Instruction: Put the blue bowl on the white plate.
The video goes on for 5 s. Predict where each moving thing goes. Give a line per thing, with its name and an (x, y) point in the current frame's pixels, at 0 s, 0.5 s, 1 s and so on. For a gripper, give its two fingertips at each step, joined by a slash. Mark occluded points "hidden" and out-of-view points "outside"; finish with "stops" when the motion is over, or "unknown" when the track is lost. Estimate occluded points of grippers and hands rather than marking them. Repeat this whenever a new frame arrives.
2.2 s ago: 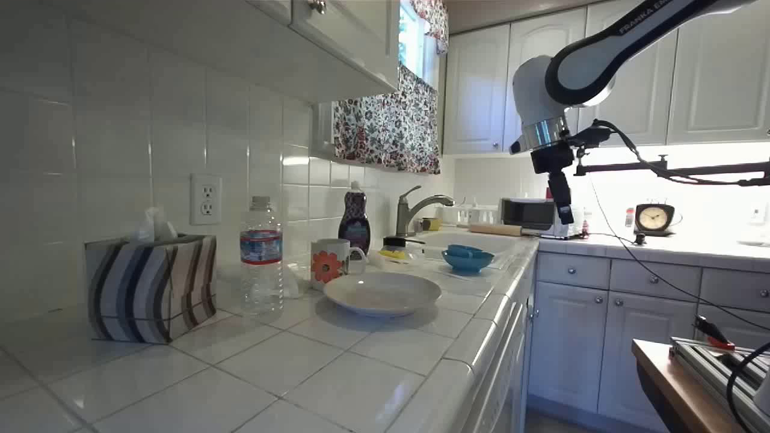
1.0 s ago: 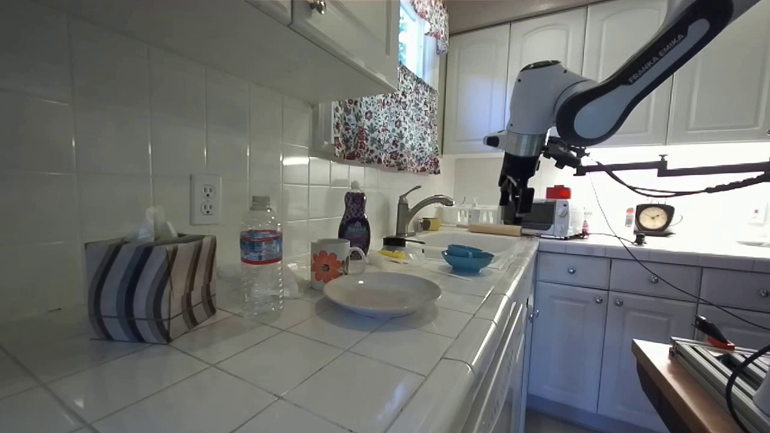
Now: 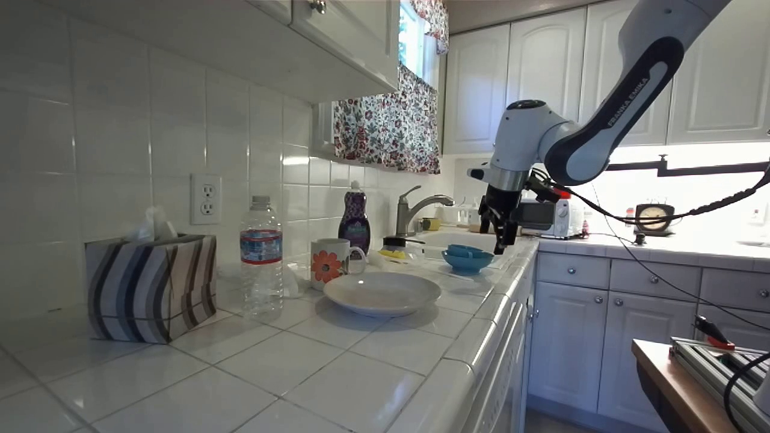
blue bowl: (468, 261) (468, 261) (467, 260) (467, 260) (467, 259) (469, 258) (470, 257) (466, 250) (461, 242) (452, 236) (432, 232)
small blue cup: (464, 254) (464, 254) (464, 253) (464, 252) (465, 251) (468, 250) (472, 249) (468, 242) (463, 235) (454, 228) (435, 225)
gripper: (483, 233)/(496, 253) (481, 245)/(494, 264) (479, 251)/(490, 268) (478, 252)/(488, 267) (478, 255)/(484, 264) (479, 258)/(483, 265) (480, 262)/(480, 263) (478, 258)/(479, 259) (467, 241)/(467, 242) (467, 242)/(467, 243) (450, 239)/(451, 240)

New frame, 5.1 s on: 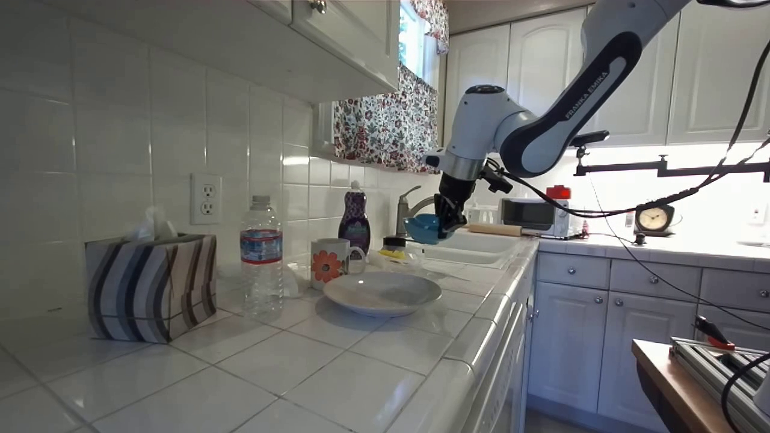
blue bowl: (427, 231) (392, 235) (372, 238) (356, 241) (342, 249) (341, 257) (353, 278) (363, 285) (372, 285) (381, 286) (390, 286)
small blue cup: (430, 224) (394, 226) (374, 228) (358, 229) (344, 236) (343, 244) (353, 263) (363, 269) (371, 271) (379, 273) (387, 274)
gripper: (440, 237)/(441, 238) (411, 239)/(412, 240) (397, 245)/(399, 246) (389, 247)/(390, 248) (373, 257)/(375, 258) (374, 260)/(376, 261) (386, 280)/(388, 281) (398, 285)/(399, 286) (414, 284)/(416, 285) (421, 288)/(423, 289) (415, 283)/(432, 293)

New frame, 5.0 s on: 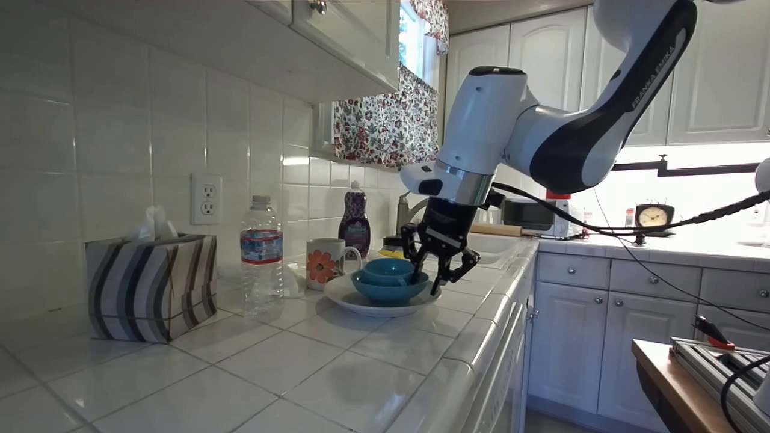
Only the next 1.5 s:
gripper: (415, 283)/(432, 293) (400, 266)/(441, 288) (398, 247)/(441, 275) (401, 239)/(439, 268)

